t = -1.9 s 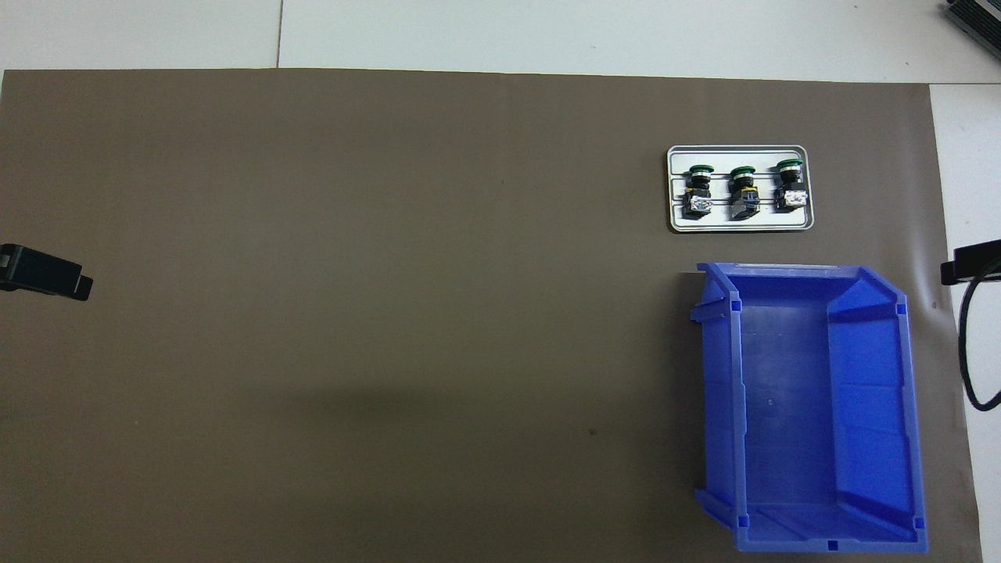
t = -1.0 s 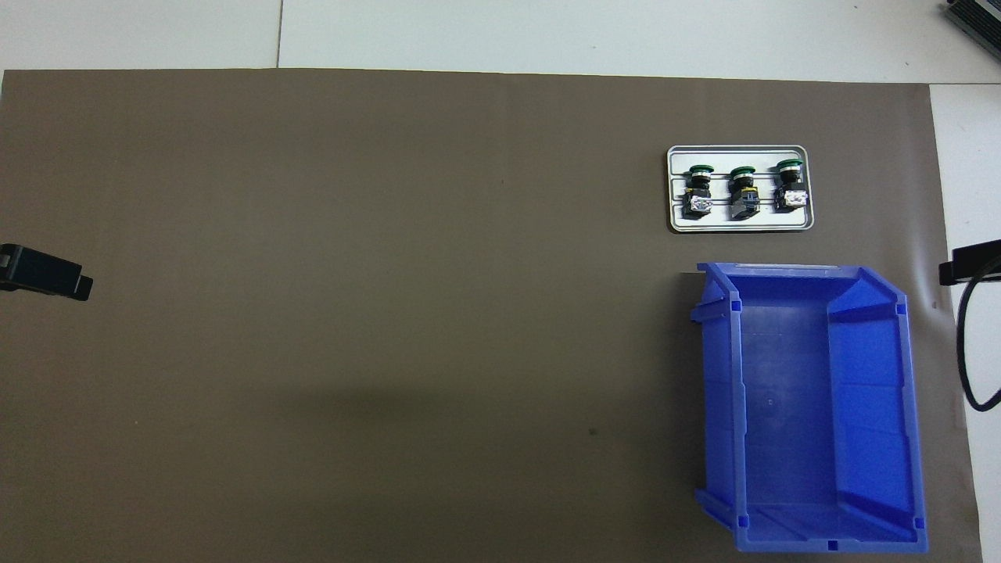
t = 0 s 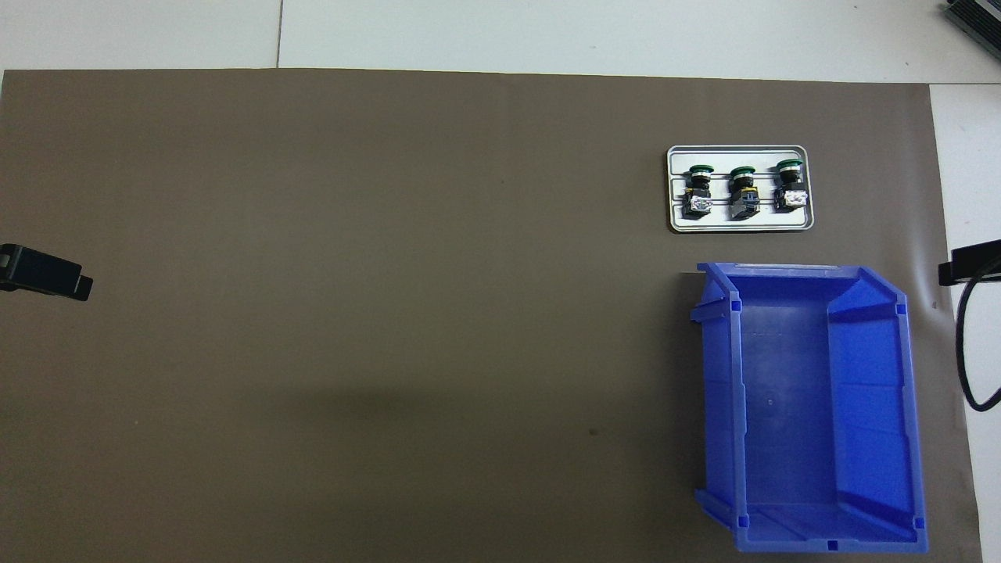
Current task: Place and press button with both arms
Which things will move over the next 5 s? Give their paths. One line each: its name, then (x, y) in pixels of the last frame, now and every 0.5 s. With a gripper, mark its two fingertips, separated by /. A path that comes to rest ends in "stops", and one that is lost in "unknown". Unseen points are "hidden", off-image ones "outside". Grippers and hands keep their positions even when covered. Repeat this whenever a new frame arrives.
green push button: (745, 192) (745, 192) (745, 192) (745, 192) hidden (745, 192) (745, 192) (745, 192) (751, 176) (743, 154) (721, 149)
robot's right gripper: outside/(949, 275) outside/(926, 251) (869, 190)/(801, 190) (801, 173)/(743, 175) (779, 184)/(726, 186) (775, 192)/(722, 196) (767, 196)/(724, 199) (760, 196)/(729, 198) (752, 186)/(734, 186) (775, 158)/(755, 150) (676, 165)/(662, 147)

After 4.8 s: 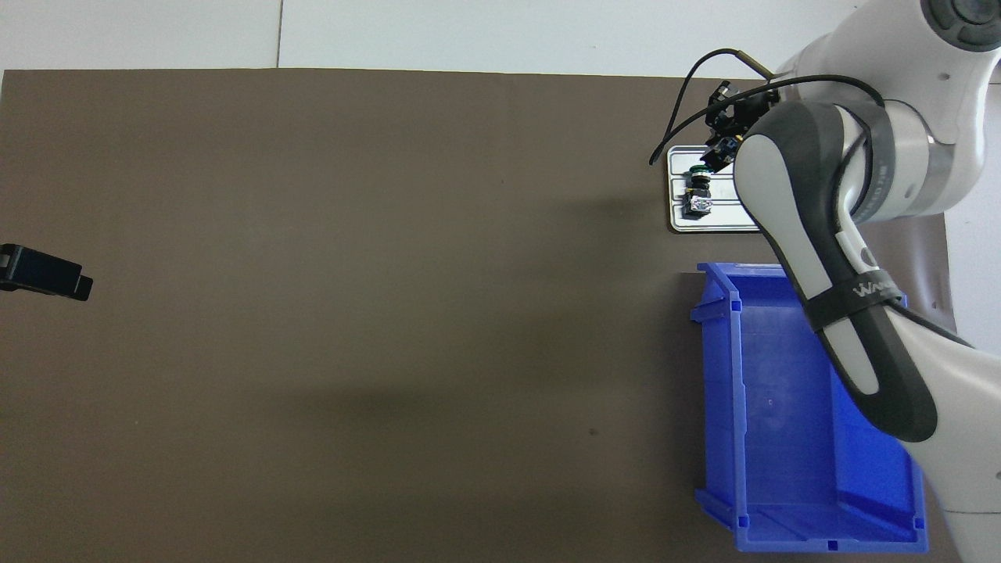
green push button: (721, 149) hidden hidden hidden hidden (466, 303) hidden (465, 310) stops
robot's left gripper: (76, 287)/outside (76, 287)/outside (77, 287)/outside (76, 287)/outside (77, 289)/outside (90, 252)/(1, 233) (141, 236)/(61, 201) (200, 244)/(138, 186) (304, 264)/(262, 197) (408, 300)/(383, 236) (460, 311)/(441, 254)
robot's right gripper: (731, 156)/(714, 142) (594, 193)/(585, 172) (507, 256)/(502, 236) (471, 294)/(469, 275) (470, 316)/(467, 297) (466, 319)/(464, 301) (464, 332)/(458, 291) (508, 285)/(489, 226) (664, 215)/(622, 162) (823, 191)/(761, 153) (959, 222)/(877, 202)

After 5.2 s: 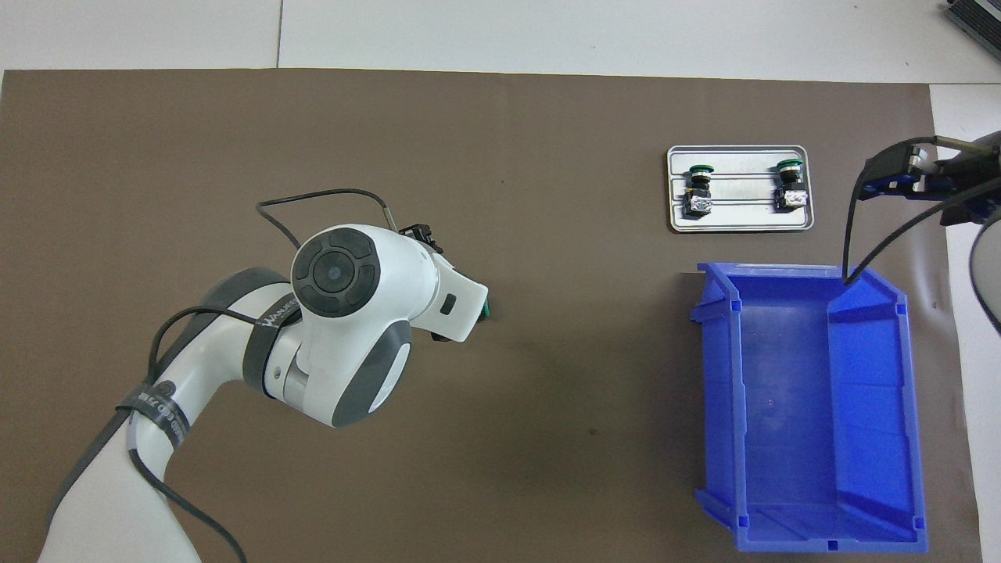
green push button: (465, 310) hidden hidden hidden hidden hidden hidden hidden (402, 264) (404, 268) (409, 272)
robot's left gripper: (480, 318)/(461, 265) (497, 332)/(480, 283) (496, 329)/(479, 282) (495, 327)/(479, 283) (493, 315)/(484, 292) (492, 301)/(485, 279) (465, 272)/(454, 251) (415, 243)/(402, 223) (415, 261)/(403, 243) (415, 266)/(402, 247) (417, 271)/(407, 251)
robot's right gripper: outside/(912, 228) outside/(931, 266) outside/(929, 267) outside/(923, 267) outside/(927, 268) outside/(913, 268) stops

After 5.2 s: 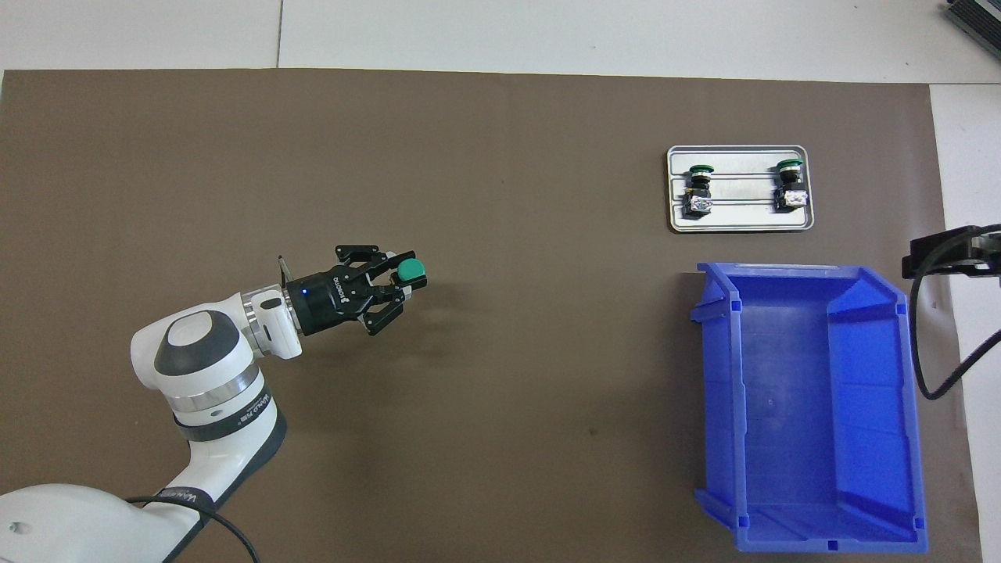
green push button: (411, 274) (410, 277) (409, 297) (406, 313) (405, 313) (407, 313) (404, 317) stops
robot's left gripper: (422, 273)/(411, 253) (421, 276)/(411, 256) (420, 300)/(410, 280) (415, 313)/(406, 292) (414, 313)/(405, 292) (419, 312)/(410, 292) (418, 313)/(408, 293) (415, 316)/(401, 289) (408, 325)/(384, 282) (389, 308)/(358, 270) (366, 297)/(329, 263)

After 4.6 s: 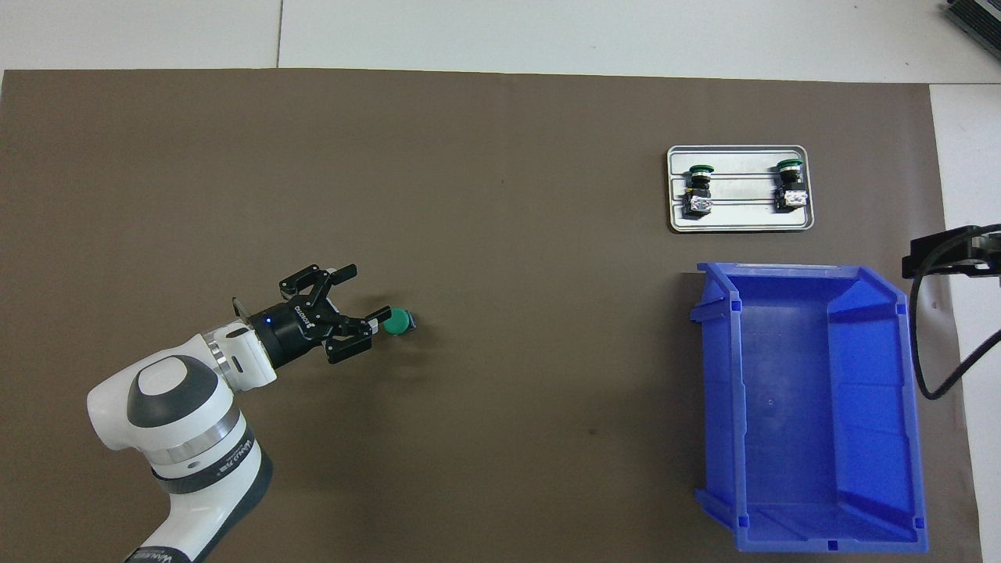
robot's left gripper: (384, 303)/(351, 265) (356, 293)/(316, 262) (321, 275)/(267, 256) (266, 244)/(201, 236) (249, 227)/(181, 215) (235, 206)/(164, 183) (208, 185)/(138, 148) (199, 185)/(140, 134) (194, 187)/(149, 127) (218, 205)/(172, 151) (245, 248)/(199, 204)

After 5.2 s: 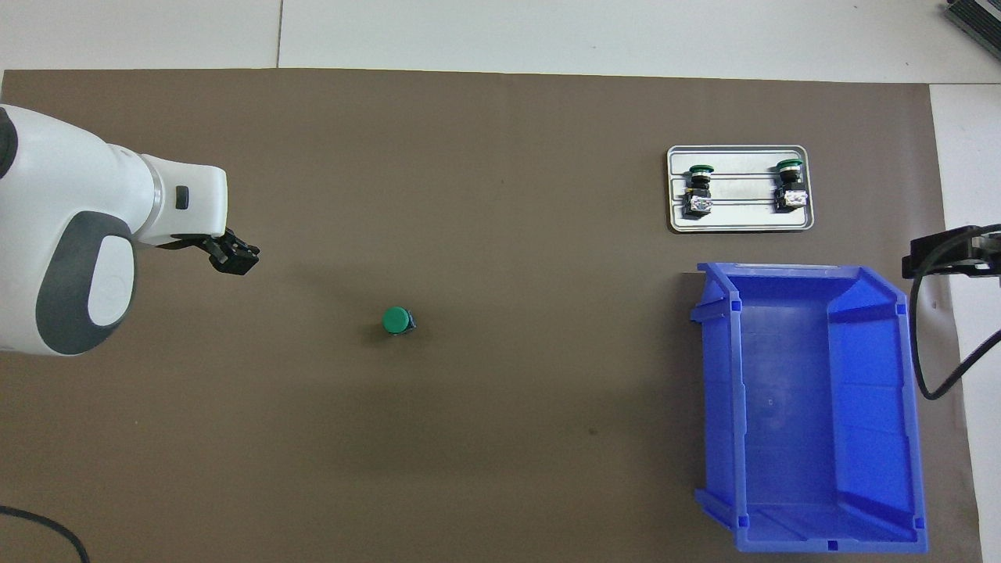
robot's left gripper: (252, 251)/(214, 213) (313, 263)/(308, 260) (366, 274)/(366, 274) (382, 294)/(381, 294) (388, 312)/(387, 312) (398, 316)/(398, 316) (398, 313)/(397, 313) (398, 313)/(398, 313) (387, 296)/(386, 296) (311, 282)/(267, 279) (161, 259)/(87, 259)

